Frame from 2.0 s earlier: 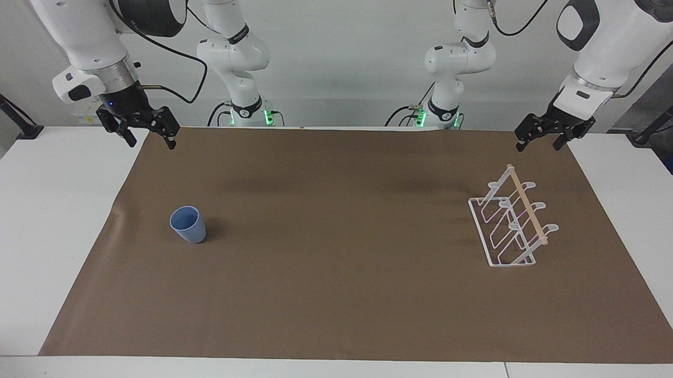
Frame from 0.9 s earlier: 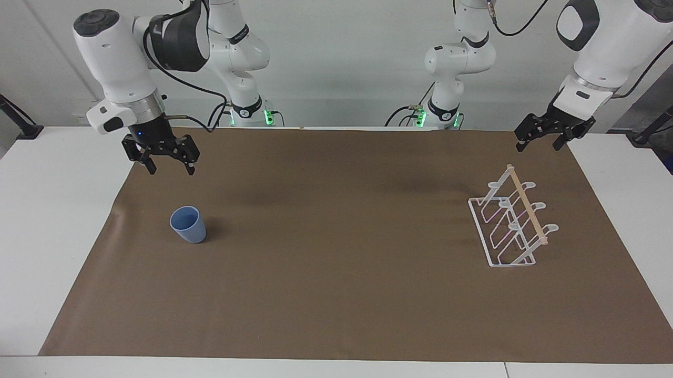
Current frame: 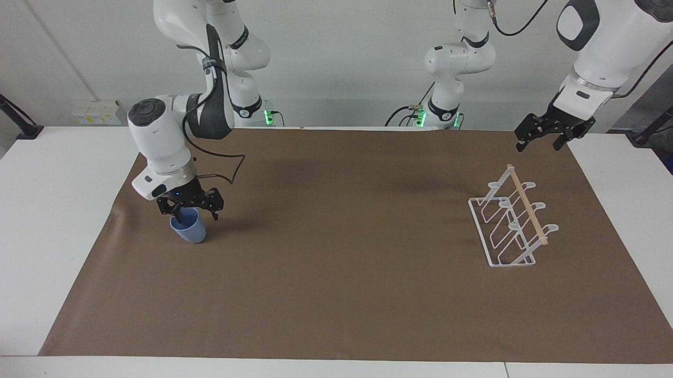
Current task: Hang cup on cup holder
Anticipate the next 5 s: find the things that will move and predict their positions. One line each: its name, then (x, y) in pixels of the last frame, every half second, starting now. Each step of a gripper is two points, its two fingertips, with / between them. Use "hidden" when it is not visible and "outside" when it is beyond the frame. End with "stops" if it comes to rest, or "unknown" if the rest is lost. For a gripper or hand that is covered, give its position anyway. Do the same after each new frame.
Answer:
blue plastic cup: (188, 225) (188, 225) (188, 223) (186, 226) (190, 225) (233, 226) (315, 213) (368, 191) (396, 165) (411, 151) (416, 146)
robot's left gripper: (522, 148)/(556, 146) (522, 148)/(556, 146) (522, 148)/(556, 146) (522, 148)/(556, 146) (521, 146)/(557, 146) (512, 134)/(549, 138) (488, 132)/(514, 130) (470, 143)/(476, 133) (453, 153)/(452, 141) (437, 156)/(437, 143) (429, 152)/(430, 140)
robot's right gripper: (183, 221)/(216, 218) (192, 217)/(223, 213) (186, 212)/(215, 209) (193, 220)/(200, 219) (201, 221)/(202, 221) (244, 220)/(245, 219) (321, 202)/(322, 201) (366, 179)/(367, 178) (394, 151)/(394, 149) (410, 133)/(411, 132) (410, 133)/(411, 132)

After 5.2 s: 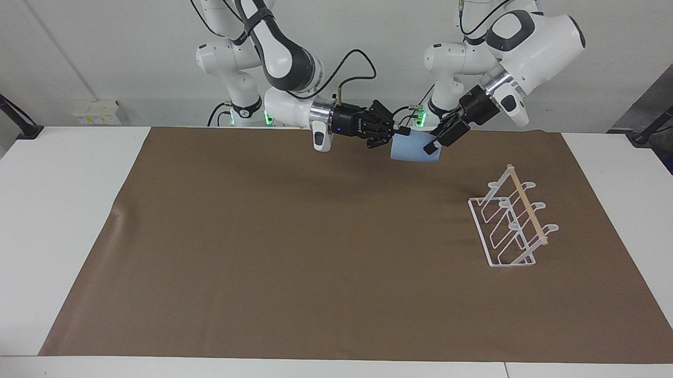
blue plastic cup: (415, 146) (414, 148) (413, 149) (413, 150) (417, 153) (432, 159) (463, 173) (511, 190) (535, 210) (534, 222) (529, 228)
robot's left gripper: (427, 152)/(429, 140) (427, 153)/(430, 144) (420, 157)/(424, 149) (420, 158)/(423, 150) (419, 160)/(422, 152) (436, 166)/(438, 157) (468, 179)/(477, 170) (515, 195)/(528, 185) (538, 216)/(558, 205) (531, 227)/(552, 216) (527, 233)/(548, 222)
robot's right gripper: (410, 134)/(410, 132) (409, 136)/(409, 135) (409, 137)/(409, 135) (408, 137)/(409, 136) (397, 155)/(403, 141) (386, 162)/(401, 134) (353, 183)/(377, 154) (310, 189)/(330, 164) (253, 178)/(273, 154) (208, 169)/(244, 158) (202, 176)/(239, 176)

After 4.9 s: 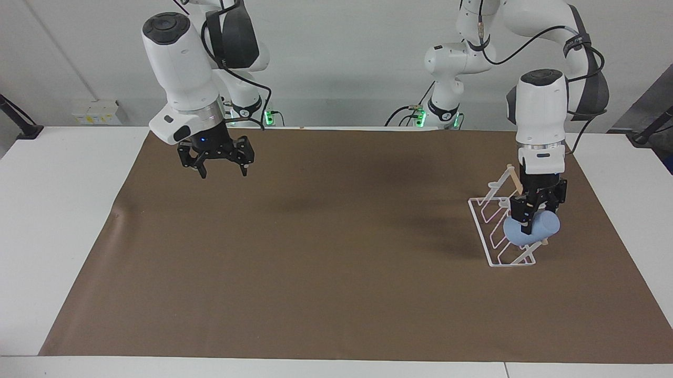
blue plastic cup: (531, 228) (523, 230) (504, 237) stops
robot's left gripper: (529, 232)/(550, 221) (522, 234)/(543, 224) (516, 234)/(539, 223) (524, 232)/(552, 219) (526, 220)/(553, 205) (524, 181)/(561, 175) (520, 152)/(558, 149) (513, 147)/(550, 147) (512, 142)/(550, 144) stops
robot's right gripper: (206, 175)/(244, 173) (185, 176)/(220, 179) (162, 175)/(197, 179) (172, 164)/(208, 167) (171, 165)/(207, 168) (164, 166)/(201, 168) (155, 152)/(192, 155) stops

